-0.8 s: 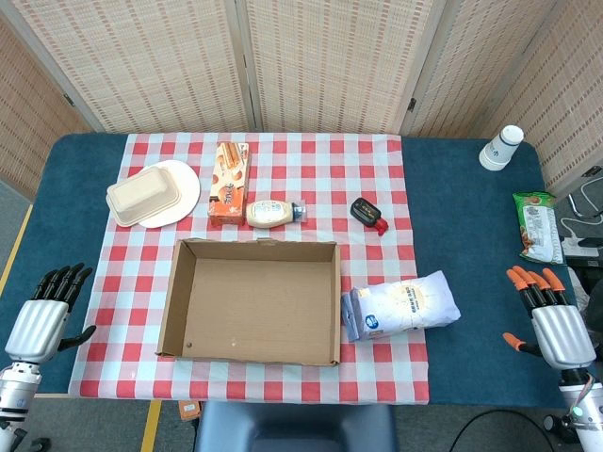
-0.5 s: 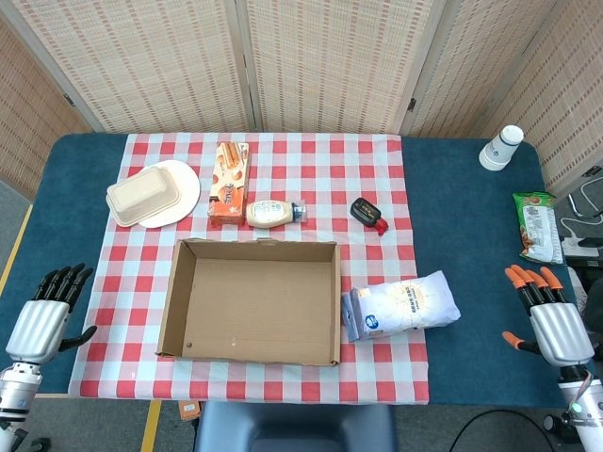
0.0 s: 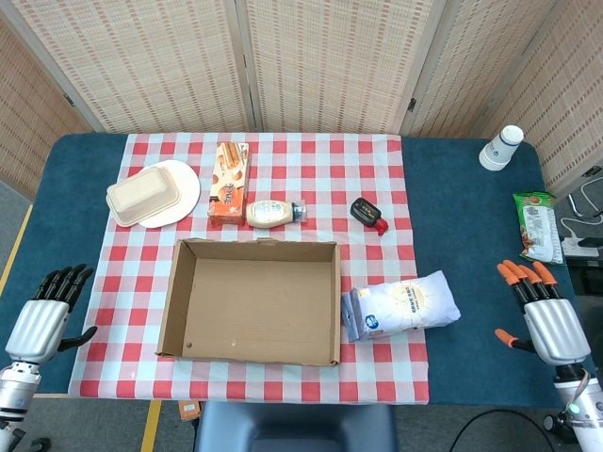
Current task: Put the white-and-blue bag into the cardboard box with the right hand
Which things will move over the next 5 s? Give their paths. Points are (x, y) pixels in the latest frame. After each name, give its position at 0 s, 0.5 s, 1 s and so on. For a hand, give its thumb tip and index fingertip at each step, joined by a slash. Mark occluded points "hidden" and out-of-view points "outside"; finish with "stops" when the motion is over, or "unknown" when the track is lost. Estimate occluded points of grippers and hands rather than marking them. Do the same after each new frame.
white-and-blue bag: (400, 306) (400, 306) (400, 306) (400, 306) (400, 306) (403, 305) (423, 299) (391, 274) (302, 284) (267, 288) (268, 294)
left hand: (96, 328)/(93, 269) (96, 329)/(93, 269) (95, 328)/(91, 269) (93, 327)/(89, 268) (92, 327)/(86, 268) (93, 327)/(87, 267) (93, 327)/(88, 267) (95, 328)/(90, 268) (94, 329)/(87, 269) (90, 329)/(83, 267) (88, 328)/(80, 267)
right hand: (497, 331)/(499, 266) (456, 332)/(441, 265) (433, 330)/(414, 267) (412, 330)/(389, 270) (408, 331)/(385, 276) (410, 329)/(391, 280) (430, 326)/(413, 274) (406, 304)/(380, 246) (323, 311)/(290, 257) (285, 312)/(253, 261) (280, 316)/(244, 259)

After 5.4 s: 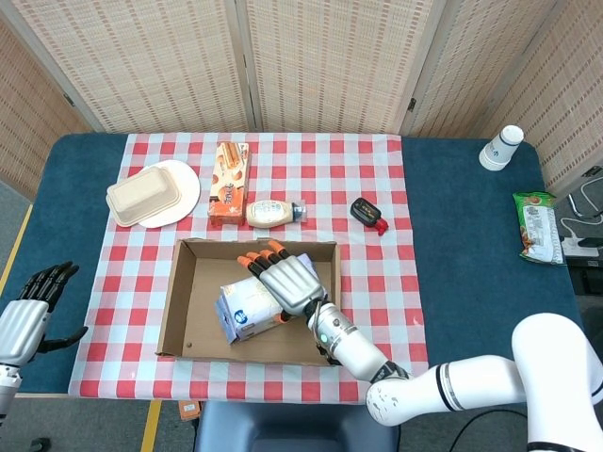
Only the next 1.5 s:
right hand: (277, 318)/(238, 258) (328, 298)/(298, 233) (452, 285)/(443, 214) (524, 304)/(532, 234)

